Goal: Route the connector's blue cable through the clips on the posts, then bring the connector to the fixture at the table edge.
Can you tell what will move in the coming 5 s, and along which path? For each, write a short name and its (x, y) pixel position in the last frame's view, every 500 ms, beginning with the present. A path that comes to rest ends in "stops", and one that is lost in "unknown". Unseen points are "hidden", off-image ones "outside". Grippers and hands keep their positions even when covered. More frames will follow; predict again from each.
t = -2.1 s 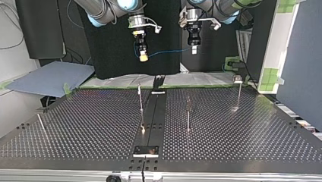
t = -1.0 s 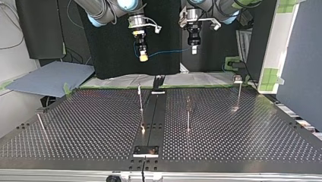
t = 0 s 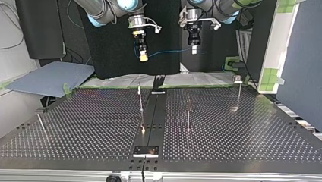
blue cable with connector: (169, 51) (169, 51) (169, 51) (169, 51) (169, 51) (169, 51) (169, 51) (168, 50) (167, 51) (167, 58) (168, 69)
robot's left gripper: (194, 53) (194, 53) (194, 53) (194, 53) (194, 53) (194, 53) (194, 53) (191, 51) (191, 51) (192, 56) (196, 66)
robot's right gripper: (144, 58) (144, 58) (144, 58) (144, 58) (144, 58) (144, 58) (144, 58) (143, 56) (143, 51) (142, 61) (141, 74)

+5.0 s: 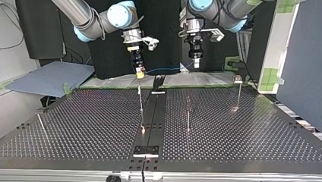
blue cable with connector: (168, 69) (170, 78) (171, 87) (170, 92) (168, 93) (166, 94) (166, 96) (165, 98) (162, 100) (159, 103) (159, 103)
robot's left gripper: (196, 66) (200, 79) (206, 94) (211, 100) (211, 101) (208, 101) (206, 106) (206, 108) (205, 115) stops
robot's right gripper: (141, 74) (142, 81) (141, 87) (139, 92) (133, 95) (131, 95) (129, 95) (128, 97) (126, 100) (119, 103) (120, 103)

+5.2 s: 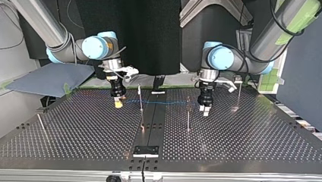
robot's left gripper: (204, 112) (200, 107) (201, 100) (197, 93) (197, 92) (196, 92) (195, 91) (193, 91) (182, 92) (169, 92) (165, 95)

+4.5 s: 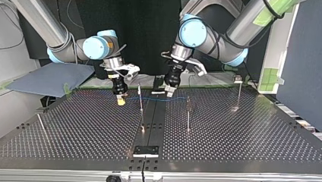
blue cable with connector: (160, 100) (162, 100) (162, 100) (162, 100) (162, 100) (161, 100) (161, 100) (161, 98) (161, 95) (162, 91) (161, 86)
robot's left gripper: (169, 92) (165, 95) (175, 98) (177, 102) (175, 103) (176, 107) (174, 106) (173, 106) (172, 101) (170, 97) (167, 91)

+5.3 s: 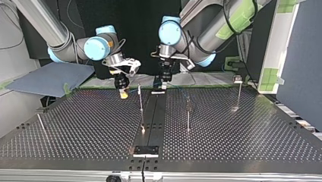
blue cable with connector: (161, 83) (160, 80) (159, 77) (158, 75) (155, 75) (155, 76) (155, 78) (154, 80) (152, 82) (151, 84) (152, 86)
robot's left gripper: (164, 88) (160, 83) (156, 79) (154, 78) (154, 77) (154, 79) (153, 80) (152, 80) (150, 83) (150, 86) (152, 87)
robot's right gripper: (125, 93) (125, 89) (124, 86) (123, 82) (114, 81) (113, 81) (115, 80) (112, 80) (106, 82) (103, 82) (103, 82)

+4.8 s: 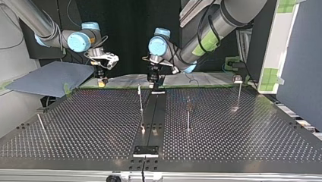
blue cable with connector: (151, 85) (152, 86) (152, 87) (153, 90) (153, 91) (153, 92) (152, 93) (151, 94) stops
robot's left gripper: (151, 87) (152, 87) (154, 89) (155, 93) (156, 94) (157, 94) (156, 94) (155, 99) (155, 99) (154, 95) (149, 91)
robot's right gripper: (103, 82) (103, 82) (103, 82) (102, 83) (103, 84) (104, 84) (102, 86) (98, 89) stops

